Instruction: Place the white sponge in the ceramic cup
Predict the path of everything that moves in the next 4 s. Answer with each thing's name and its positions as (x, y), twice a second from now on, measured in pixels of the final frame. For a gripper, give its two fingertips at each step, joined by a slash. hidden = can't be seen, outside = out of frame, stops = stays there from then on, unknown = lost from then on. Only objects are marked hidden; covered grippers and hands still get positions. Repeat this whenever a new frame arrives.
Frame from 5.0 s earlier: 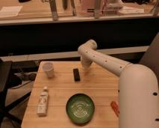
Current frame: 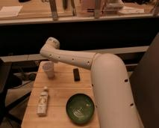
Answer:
white sponge: (55, 61) (55, 60) (55, 60) (54, 60) (52, 60) (49, 61) (47, 62) (48, 63) (49, 67)
robot's right gripper: (56, 61)/(55, 61) (56, 61)/(56, 60) (57, 60)/(56, 60) (57, 60)/(56, 59) (55, 59)/(55, 59) (51, 59)/(50, 58) (49, 62)/(44, 60) (53, 62)/(45, 57) (53, 62)/(45, 57)

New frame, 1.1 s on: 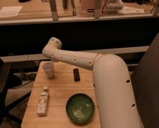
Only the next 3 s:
white sponge: (55, 60) (54, 60) (52, 61) (49, 62) (47, 62) (48, 63) (49, 68)
robot's right gripper: (57, 60)/(56, 59) (57, 59)/(56, 59) (54, 59)/(54, 58) (51, 59)/(50, 59) (50, 62)/(44, 58) (52, 62)/(44, 57) (54, 62)/(46, 57)

